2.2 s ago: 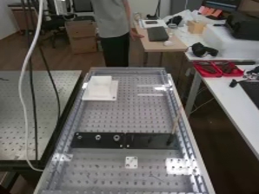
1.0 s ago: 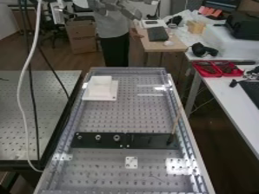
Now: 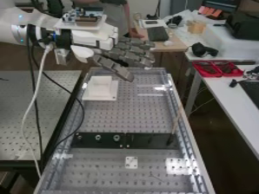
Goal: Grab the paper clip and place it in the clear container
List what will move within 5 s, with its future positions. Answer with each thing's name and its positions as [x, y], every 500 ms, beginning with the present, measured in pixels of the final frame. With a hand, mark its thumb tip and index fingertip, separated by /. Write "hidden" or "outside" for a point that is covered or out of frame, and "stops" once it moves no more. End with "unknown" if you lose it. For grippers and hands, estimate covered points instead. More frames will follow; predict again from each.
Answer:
five-fingered robot hand: [118, 57]/[154, 45] [121, 99]/[153, 100] [127, 127]/[149, 134] [132, 144]/[145, 150] [132, 149]/[146, 154] [133, 155]/[146, 157] [135, 156]/[148, 158] [136, 158]/[148, 160] [136, 156]/[148, 157] [136, 153]/[146, 154] [135, 154]/[145, 155]
human hand in black glove on the left: [123, 1]/[127, 2] [124, 13]/[130, 17] [127, 24]/[133, 27] [129, 30]/[135, 32] [130, 32]/[136, 35] [131, 33]/[137, 37] [131, 35]/[138, 38] [132, 36]/[138, 39] stops

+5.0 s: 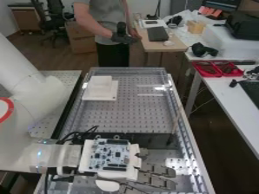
five-fingered robot hand: [135, 154]/[145, 155] [136, 155]/[146, 156] [137, 156]/[147, 156] [138, 155]/[148, 155] [137, 152]/[147, 152] [135, 146]/[145, 147] [132, 116]/[143, 115] [132, 85]/[143, 80] [139, 78]/[150, 74] [146, 72]/[157, 67] [154, 65]/[164, 61]
human hand in black glove on the left: [131, 37]/[137, 40] [132, 38]/[138, 40] [132, 38]/[138, 40] [132, 38]/[139, 40] [132, 36]/[138, 38] [131, 32]/[138, 34] [131, 21]/[137, 22] [131, 12]/[138, 12] [133, 13]/[139, 14] [135, 15]/[141, 15] [138, 16]/[143, 17]

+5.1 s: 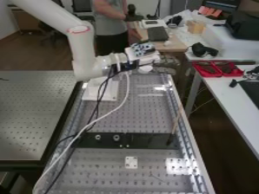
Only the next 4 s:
five-fingered robot hand: [155, 64]/[166, 60] [154, 69]/[165, 65] [154, 75]/[165, 70] [152, 62]/[165, 57] [148, 39]/[164, 29] [142, 31]/[157, 19] [136, 28]/[149, 14] [135, 29]/[149, 15] [137, 29]/[151, 16]
human hand in black glove on the left: [138, 17]/[144, 17] [138, 17]/[143, 18] [137, 17]/[143, 18] [136, 3]/[142, 4] outside outside outside outside outside
bare human hand on the right: [133, 39]/[142, 38] [133, 39]/[142, 38] [133, 39]/[142, 38] [143, 35]/[152, 33] outside outside outside outside outside

